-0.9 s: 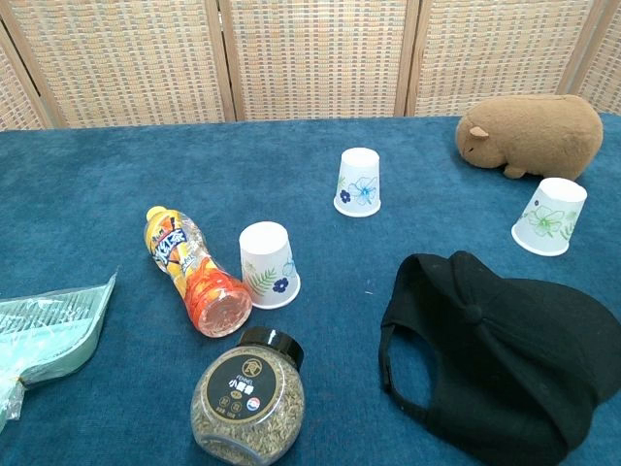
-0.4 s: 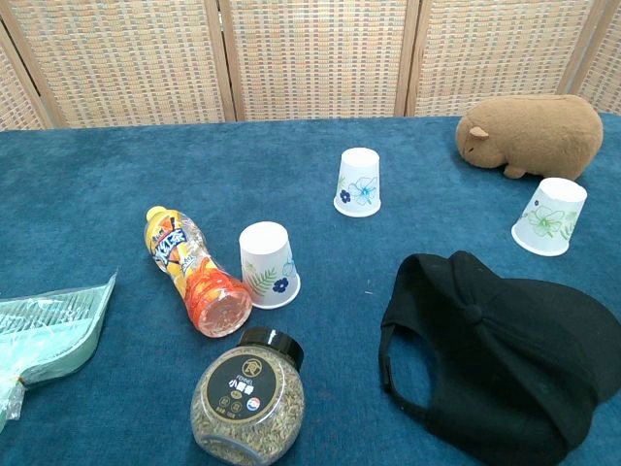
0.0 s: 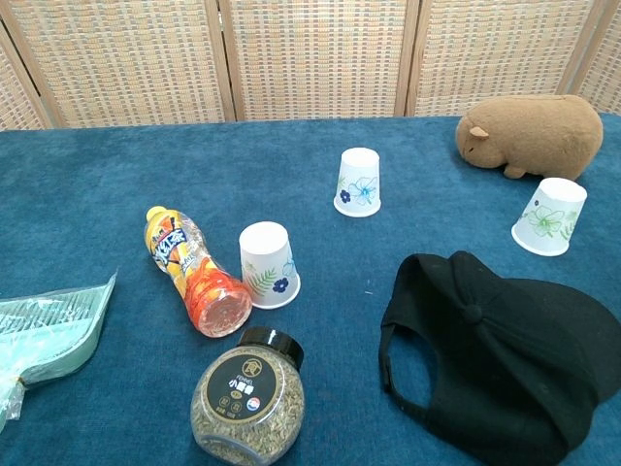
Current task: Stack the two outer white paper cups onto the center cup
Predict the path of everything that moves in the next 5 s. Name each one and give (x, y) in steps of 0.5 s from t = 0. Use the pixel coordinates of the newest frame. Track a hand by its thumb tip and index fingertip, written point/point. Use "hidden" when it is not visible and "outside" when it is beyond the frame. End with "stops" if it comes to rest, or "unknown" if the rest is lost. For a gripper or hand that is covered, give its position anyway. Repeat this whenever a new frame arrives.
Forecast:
white paper cup with fern and blue flower: (270, 265) (270, 265) (270, 265) (270, 265) (270, 265) (272, 262) (288, 219) (316, 161) (347, 136) (360, 161) (360, 178)
left robot hand: outside (0, 225)/(35, 118) (96, 214)/(161, 106) (194, 248)/(250, 174) (228, 264)/(278, 203) (249, 264)/(283, 218) (273, 221)/(295, 180) (303, 164)/(318, 120) (336, 139)/(347, 98) (353, 150)/(367, 89) (302, 148)/(323, 65)

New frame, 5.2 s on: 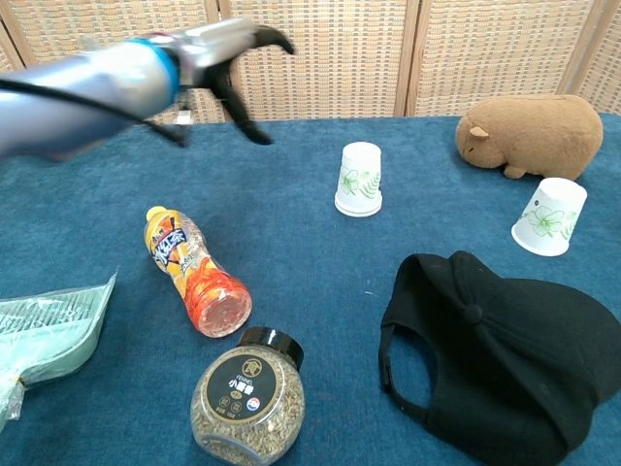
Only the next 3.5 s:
white paper cup with green flower: (549, 217) (549, 217) (549, 217) (549, 217) (541, 209) (492, 164) (413, 116) (373, 134)
left robot hand: (270, 142)/(293, 51) (29, 203)/(69, 98) outside (0, 233)/(4, 127) (0, 233)/(7, 126) (0, 230)/(6, 123) outside (0, 248)/(3, 142)
right robot hand: outside outside (568, 196)/(537, 131) (554, 223)/(527, 174) (548, 218)/(528, 178) (498, 173)/(484, 130) (419, 126)/(408, 80) (379, 138)/(364, 93)

